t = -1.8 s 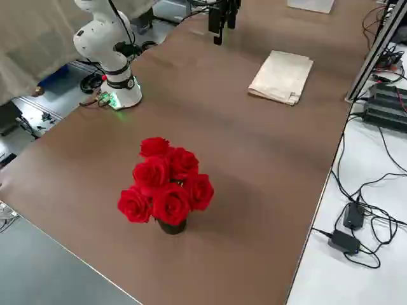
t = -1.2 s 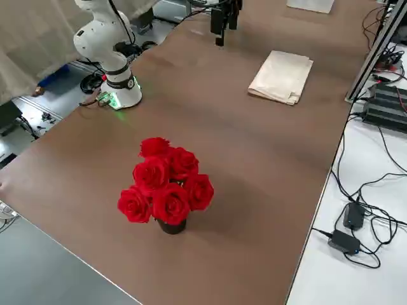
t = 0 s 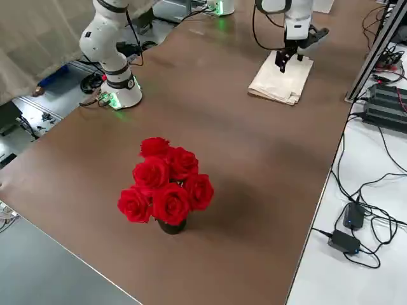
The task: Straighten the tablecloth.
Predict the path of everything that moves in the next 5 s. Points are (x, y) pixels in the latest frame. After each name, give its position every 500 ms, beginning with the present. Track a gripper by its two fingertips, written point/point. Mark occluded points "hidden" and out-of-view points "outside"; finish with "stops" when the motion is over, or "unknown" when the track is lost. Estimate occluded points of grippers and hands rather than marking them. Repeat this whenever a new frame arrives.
robot's left gripper: outside outside (324, 9)/(327, 7) (321, 37)/(323, 34) (314, 51)/(315, 48) (306, 59)/(307, 55) (304, 61)/(305, 58) (304, 62)/(305, 60) (305, 62)/(305, 62) (304, 62)/(304, 61) (296, 63)/(296, 63)
robot's right gripper: (283, 71)/(299, 60) (284, 87)/(298, 78) (288, 98)/(300, 90) (286, 101)/(297, 95) (288, 101)/(297, 95) (289, 103)/(297, 97) (293, 100)/(293, 100) stops

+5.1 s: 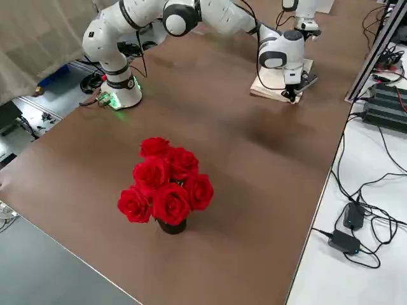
cream tablecloth: (282, 76) (281, 76) (279, 76) (271, 75) (261, 75) stops
robot's left gripper: (293, 64)/(293, 64) (274, 61)/(274, 61) (258, 55)/(258, 55) (244, 52)/(244, 52) (237, 50)/(238, 50) (233, 46)/(235, 45) (237, 40)/(247, 36) (280, 12)/(287, 7) outside outside outside
robot's right gripper: (293, 100)/(293, 100) (293, 100)/(293, 100) (293, 100)/(293, 100) (293, 100)/(293, 100) (293, 100)/(293, 100) (293, 100)/(293, 100) (292, 101)/(294, 100) (291, 100)/(303, 91) (290, 88)/(299, 76) (275, 83)/(283, 67) (266, 83)/(272, 67)

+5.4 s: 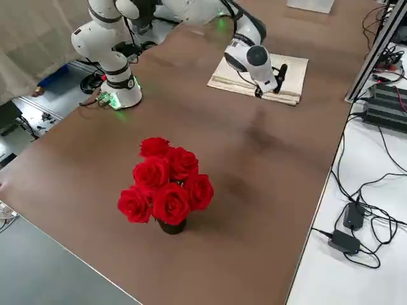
cream tablecloth: (260, 74) (260, 74) (260, 74) (260, 74) (260, 74) (261, 73) (262, 74) (256, 85) (246, 101) (239, 112) (237, 115)
robot's right gripper: (261, 93)/(267, 76) (259, 97)/(265, 81) (259, 95)/(264, 79) (258, 97)/(263, 81) (260, 93)/(265, 78) (262, 88)/(265, 80) (264, 86)/(265, 85) (263, 93)/(263, 92) (249, 111)/(249, 110) (235, 127)/(235, 126) (231, 137)/(234, 127)

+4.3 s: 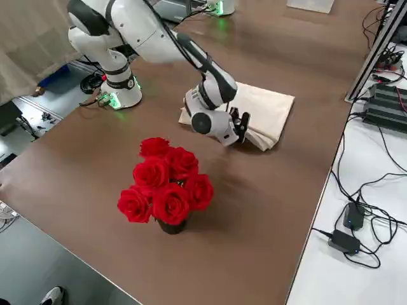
cream tablecloth: (239, 111) (238, 114) (236, 117) (235, 120) stops
robot's right gripper: (238, 122)/(238, 121) (233, 132)/(234, 128) (230, 147)/(232, 127) (227, 143)/(230, 123) (223, 140)/(226, 122) (223, 140)/(227, 124) (223, 139)/(227, 123) (224, 137)/(228, 121) stops

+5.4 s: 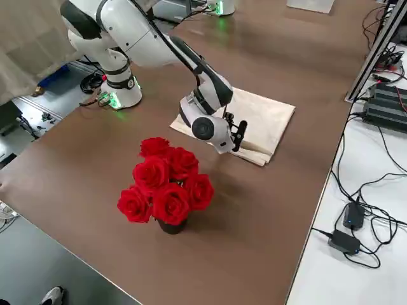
cream tablecloth: (235, 120) (235, 120) (235, 120) (235, 120) (235, 120) (235, 120) (235, 119) (235, 119) (238, 114) (244, 107) (244, 105)
robot's right gripper: (227, 137)/(231, 122) (227, 138)/(231, 123) (227, 139)/(232, 124) (228, 137)/(231, 128) (230, 132)/(230, 131) (230, 128)/(230, 128) (237, 115)/(237, 114) (248, 95)/(248, 94) (260, 75)/(260, 74) (269, 55)/(269, 54) (274, 39)/(274, 38)

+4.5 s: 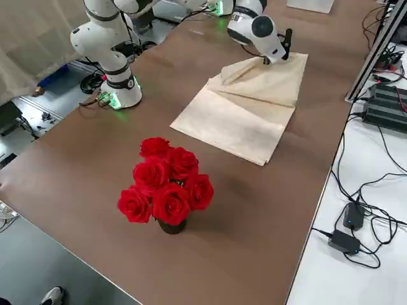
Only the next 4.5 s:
robot's right gripper: (269, 55)/(269, 54) (274, 39)/(274, 38) (274, 43)/(274, 42) (276, 41)/(278, 30) (282, 51)/(286, 33) (274, 63)/(277, 44) (253, 76)/(259, 59) (229, 61)/(240, 46) (217, 39)/(230, 25) (215, 31)/(229, 18)

